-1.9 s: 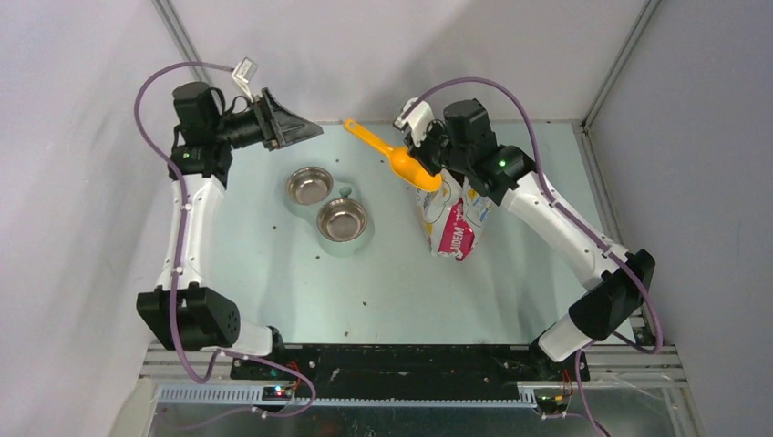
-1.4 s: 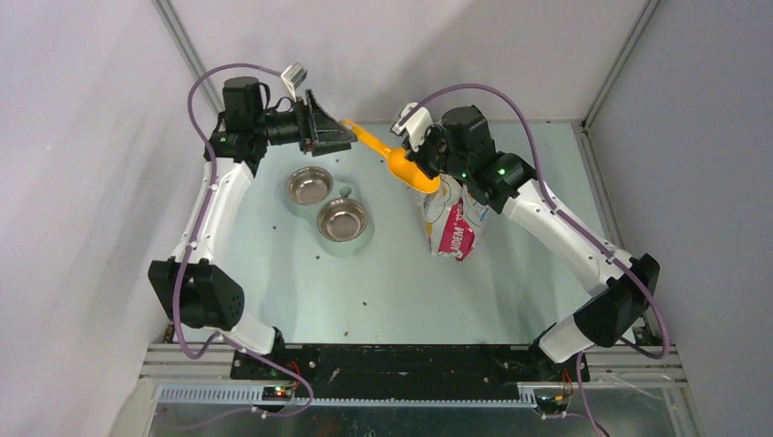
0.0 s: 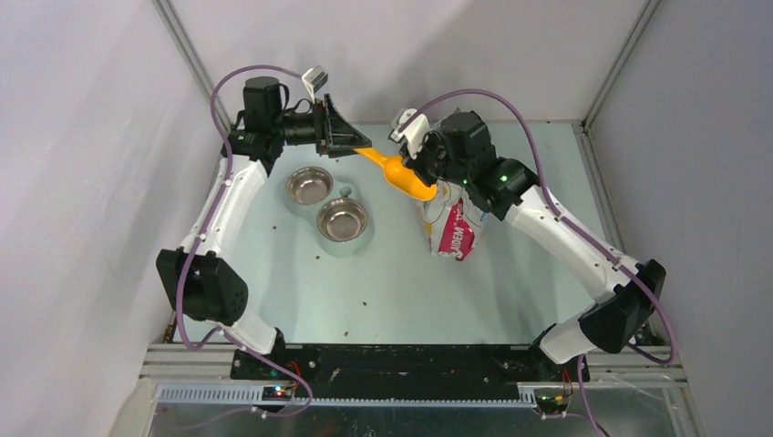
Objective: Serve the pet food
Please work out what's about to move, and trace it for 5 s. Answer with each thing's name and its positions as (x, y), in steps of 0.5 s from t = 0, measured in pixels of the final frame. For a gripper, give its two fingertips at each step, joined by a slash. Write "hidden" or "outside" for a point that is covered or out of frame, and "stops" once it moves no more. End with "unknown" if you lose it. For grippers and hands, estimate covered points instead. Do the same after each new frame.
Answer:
orange plastic scoop: (397, 170) (397, 174) (402, 164) (415, 132) (443, 123) (450, 151) hidden (443, 164) (443, 162) (441, 152) (429, 145)
robot's left gripper: (369, 148)/(372, 143) (373, 149)/(374, 147) (371, 163)/(373, 162) (381, 122)/(383, 125) (437, 111)/(443, 114) (447, 144)/(452, 149) (449, 157)/(455, 163) (447, 162)/(452, 166) (444, 158)/(449, 160) (423, 134)/(427, 133) (406, 132)/(408, 128)
robot's right gripper: (404, 160)/(404, 160) (403, 161)/(403, 161) (411, 164)/(425, 145) (486, 127)/(514, 119) (497, 133)/(523, 130) (514, 152)/(537, 154) (508, 167)/(529, 170) (508, 181)/(529, 183) (511, 185)/(532, 189) stops

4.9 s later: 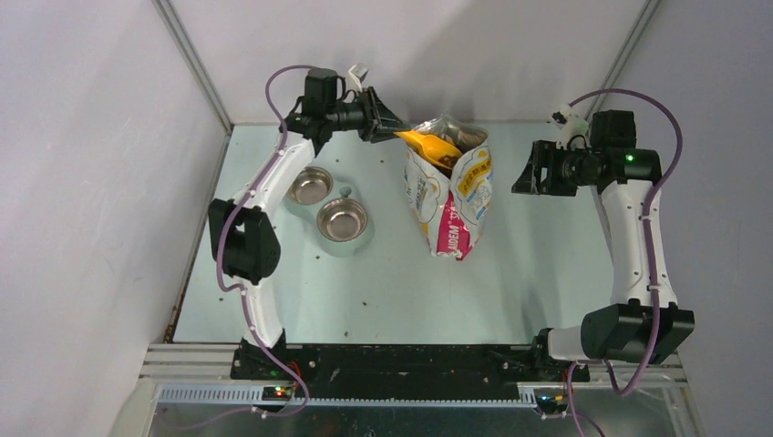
orange plastic scoop: (430, 146) (418, 138) (405, 126) (376, 114) (305, 138) (279, 170) (279, 183) (286, 174) (324, 154) (369, 172) (390, 189)
robot's left gripper: (406, 131)/(409, 128) (390, 129)/(390, 124) (388, 119)/(387, 114) (340, 111)/(339, 105) (273, 143)/(271, 138) (248, 178)/(247, 173) (247, 183)/(249, 178) (274, 160)/(280, 158) (306, 139)/(311, 140) (347, 152)/(347, 151) (358, 163)/(357, 163)
robot's right gripper: (514, 189)/(534, 190) (514, 195)/(535, 195) (515, 197)/(536, 195) (509, 195)/(529, 194) (505, 190)/(524, 188) (503, 189)/(521, 188) (502, 193)/(520, 192) (503, 192)/(522, 190) (475, 159)/(494, 137) (394, 187)/(400, 156) (381, 183)/(382, 173)

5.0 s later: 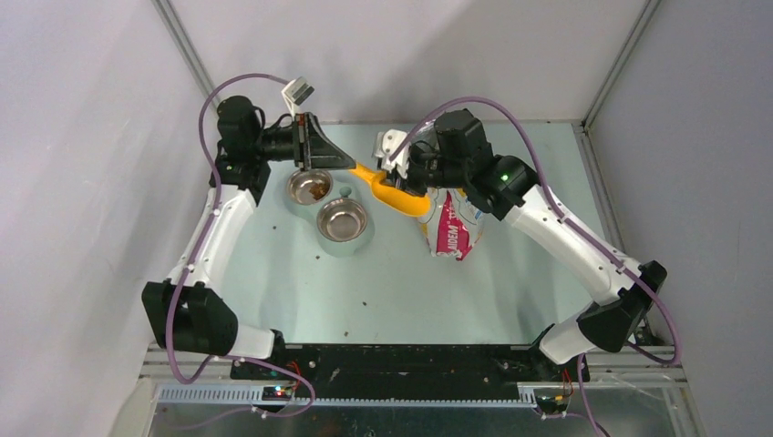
orange plastic scoop: (391, 191) (391, 190) (388, 191) (387, 192) (389, 179) (392, 165) (410, 140) (430, 141) hidden hidden (428, 161)
robot's left gripper: (358, 163)/(357, 163) (359, 162)/(358, 161) (359, 158)/(359, 156) (359, 156)/(359, 154) (359, 155)/(359, 153) (360, 159)/(361, 158) (377, 91)/(380, 93) (421, 125)/(427, 129) (445, 157)/(450, 161) (441, 163)/(446, 166) (435, 158)/(439, 158)
robot's right gripper: (381, 180)/(382, 173) (381, 172)/(381, 171) (381, 173)/(381, 172) (380, 175)/(380, 174) (380, 173)/(381, 173) (389, 184)/(400, 166) (495, 148)/(520, 138) (533, 175)/(560, 177) (525, 192)/(549, 194) (523, 194)/(545, 197) (524, 201)/(547, 205)

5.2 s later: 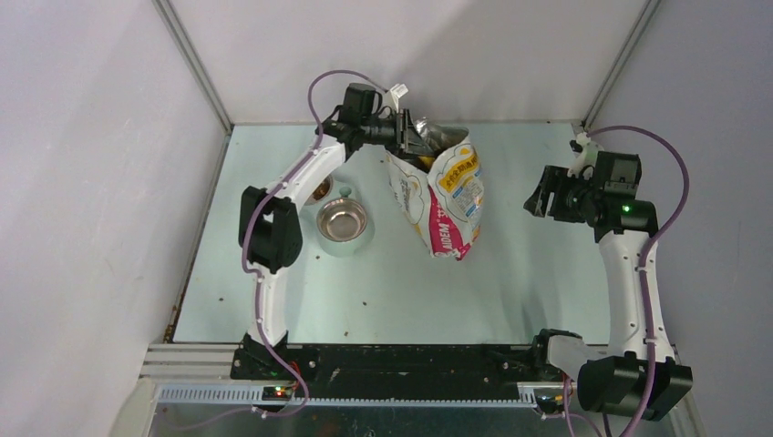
orange plastic scoop: (428, 161) (426, 155) (417, 148) (416, 136) (413, 140) (408, 137) (408, 120) (402, 119) (354, 121) (311, 143) (289, 171)
robot's left gripper: (431, 156)/(434, 154) (417, 139)/(420, 137) (387, 134)/(389, 130) (391, 115)/(394, 111) (384, 123)/(386, 119) (379, 128)/(378, 122) (381, 115)/(378, 110) (369, 113)/(366, 109) (315, 121)/(312, 117) (269, 146)/(266, 142) (255, 179)/(254, 175)
robot's right gripper: (526, 205)/(550, 208) (530, 206)/(554, 209) (533, 210)/(558, 212) (538, 211)/(563, 213) (542, 215)/(568, 216) (553, 230)/(582, 228) (560, 232)/(589, 229) (559, 230)/(588, 226) (556, 221)/(584, 217) (554, 216)/(581, 211) (549, 212)/(575, 208)

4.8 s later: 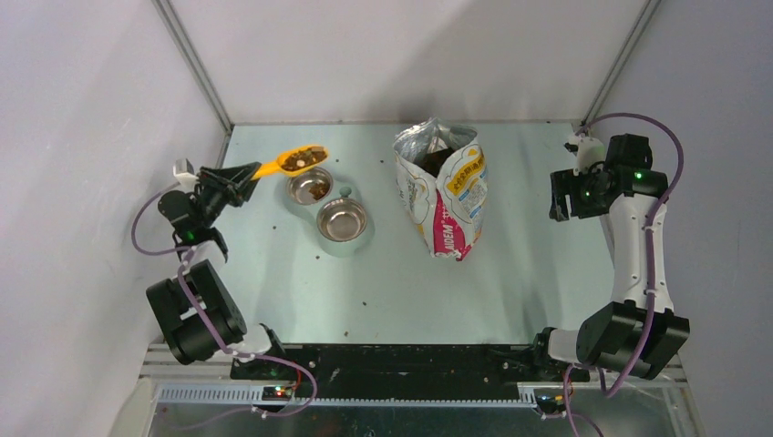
orange plastic scoop: (294, 162) (283, 186) (278, 194) (279, 186) (284, 176) (285, 170) (294, 175) (308, 172) (348, 136) (388, 101) (411, 123)
robot's left gripper: (259, 167)/(258, 163) (252, 191)/(251, 186) (251, 196)/(252, 190) (256, 179)/(259, 174) (274, 163)/(280, 161) (282, 150)/(289, 150) (291, 158)/(298, 159) (300, 156)/(307, 156) (292, 153)/(299, 154) (339, 80)/(345, 82) (415, 111)/(420, 114)

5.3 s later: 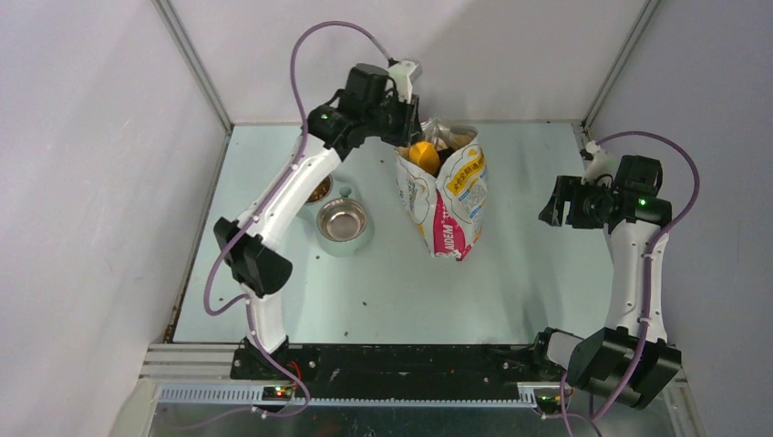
orange plastic scoop: (422, 152) hidden hidden hidden hidden (432, 158) (422, 151) (412, 144) (411, 131) (414, 120) (411, 122)
robot's left gripper: (418, 134)/(424, 137) (428, 152)/(435, 154) (434, 160)/(440, 163) (430, 162)/(436, 164) (431, 159)/(436, 158) (430, 148)/(434, 146) (412, 134)/(415, 130) (394, 135)/(396, 130) (384, 119)/(384, 114) (384, 104)/(384, 99) (379, 109)/(379, 103)
robot's right gripper: (541, 215)/(566, 217) (536, 222)/(560, 224) (533, 225)/(556, 227) (532, 225)/(555, 228) (531, 225)/(554, 228) (532, 228)/(555, 231) (536, 225)/(560, 228) (537, 226)/(561, 228) (544, 231)/(570, 231) stops

